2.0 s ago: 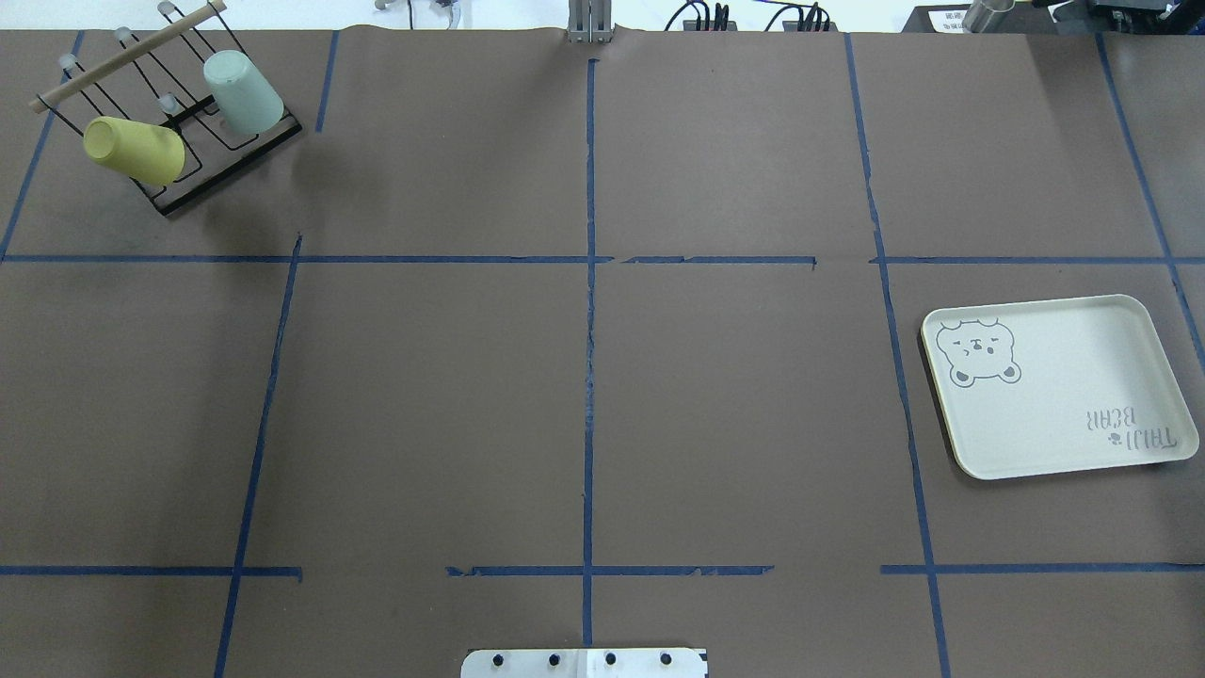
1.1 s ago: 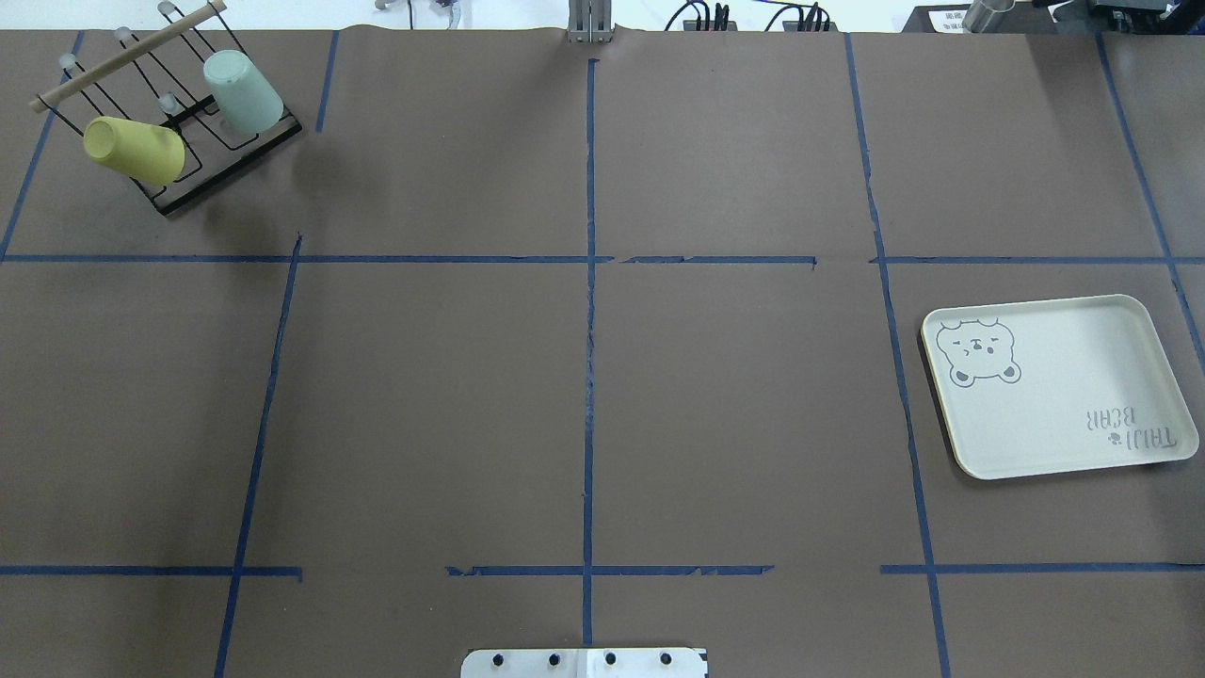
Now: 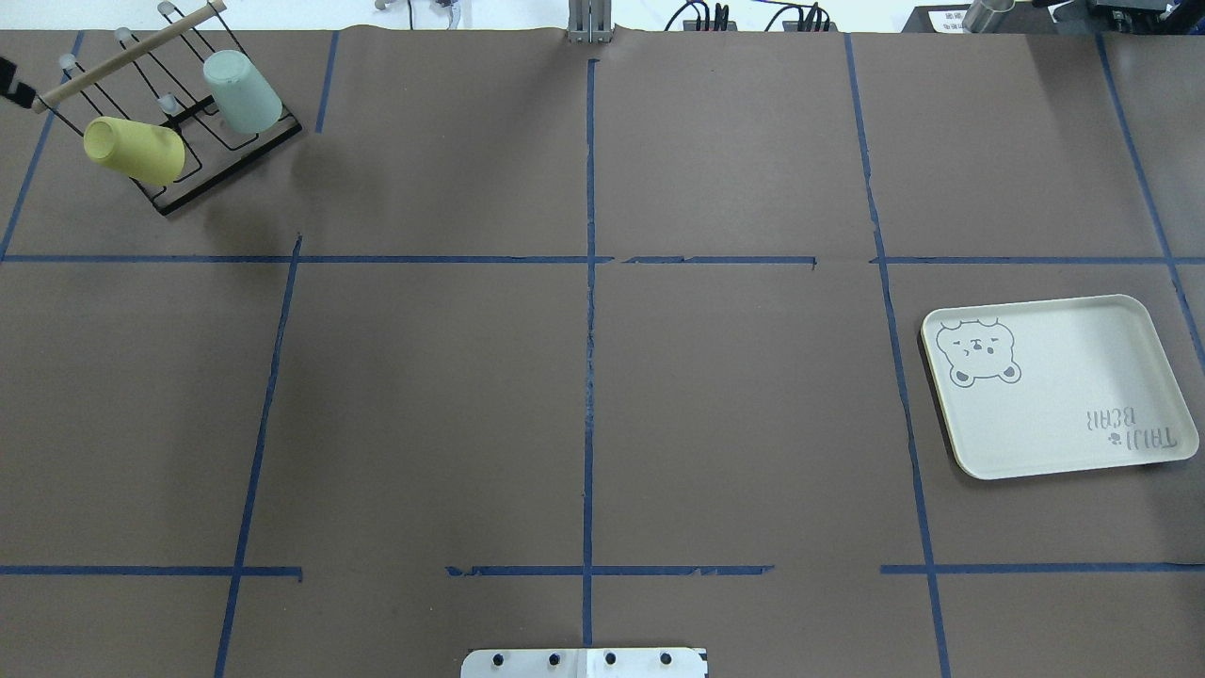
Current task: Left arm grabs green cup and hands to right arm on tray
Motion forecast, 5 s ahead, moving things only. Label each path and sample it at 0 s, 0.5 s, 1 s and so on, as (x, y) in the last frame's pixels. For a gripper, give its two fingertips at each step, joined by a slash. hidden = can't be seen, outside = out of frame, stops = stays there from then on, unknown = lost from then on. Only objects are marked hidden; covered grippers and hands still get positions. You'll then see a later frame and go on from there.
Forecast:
pale green cup: (243, 92) (243, 92) (243, 92) (243, 92) (243, 92) (228, 72) (210, 47) (187, 18) (221, 99) (305, 173) (406, 255)
robot's left gripper: outside/(67, 88) (120, 45)/(197, 58) (184, 65)/(255, 74) (198, 76)/(267, 85) (201, 79)/(267, 87) (211, 70)/(259, 76) (168, 23)/(221, 29) (134, 9)/(191, 7) (179, 97)/(225, 80) (273, 177)/(302, 146) (384, 266)/(402, 227)
robot's right gripper: outside outside outside outside outside outside outside outside outside (1040, 261)/(1085, 265) (860, 268)/(890, 287)

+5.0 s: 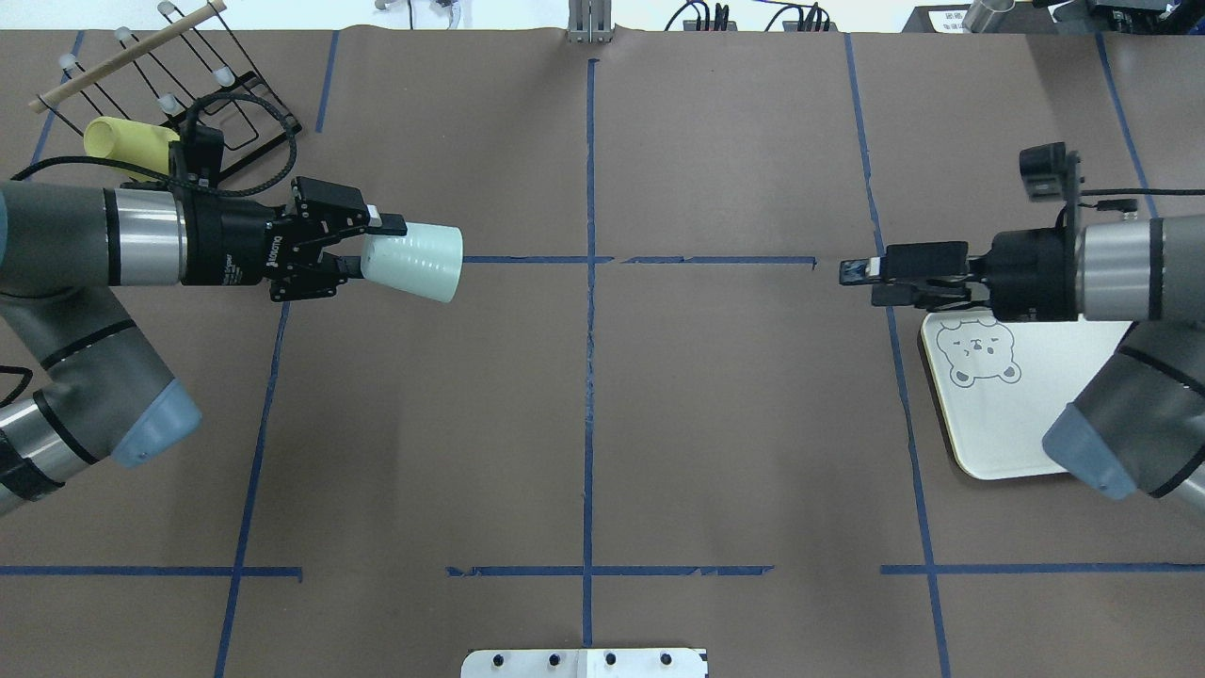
pale green cup: (412, 260) (459, 281) (508, 328) (527, 368) (535, 368) (538, 367) (539, 367) (539, 367) (539, 367) (542, 365) (551, 360)
robot's left gripper: (389, 269)/(407, 230) (459, 294)/(470, 249) (502, 350)/(500, 302) (517, 380)/(514, 333) (525, 379)/(524, 333) (527, 379)/(526, 334) (529, 379)/(528, 333) (529, 379)/(529, 333) (529, 379)/(528, 333) (519, 375)/(519, 314) (495, 312)/(497, 244)
robot's right gripper: (851, 270)/(879, 290) (730, 320)/(739, 348) (660, 332)/(657, 369) (608, 304)/(609, 349) (582, 293)/(588, 340) (561, 289)/(573, 337) (541, 300)/(557, 346) (532, 323)/(546, 355) (531, 333)/(541, 353) (528, 347)/(529, 350) (530, 346)/(531, 348)

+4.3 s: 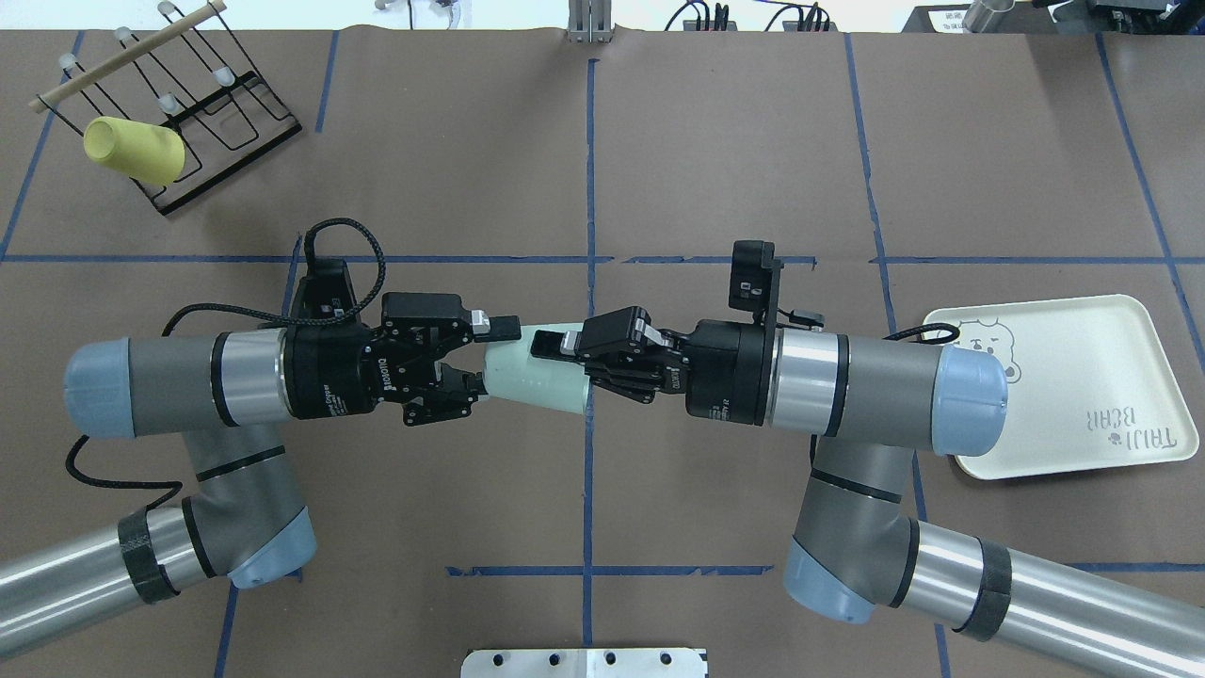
pale green cup: (539, 367) (548, 362) (557, 356) (596, 351) (747, 343) (882, 308) (993, 296) (1079, 330) (1073, 347) (1069, 358) (1069, 358)
robot's left gripper: (526, 378)/(525, 328) (504, 343)/(505, 277) (475, 261)/(490, 194) (364, 231)/(410, 186) (186, 235)/(250, 222) outside/(25, 236) outside outside stops
robot's right gripper: (529, 345)/(532, 350) (527, 346)/(529, 349) (536, 342)/(538, 344) (564, 333)/(567, 335) (695, 339)/(698, 339) (830, 309)/(833, 308) (959, 297)/(962, 296) (1031, 338)/(1034, 337) (1023, 354)/(1026, 354) (1021, 375)/(1046, 372) (1052, 359)/(1123, 345)

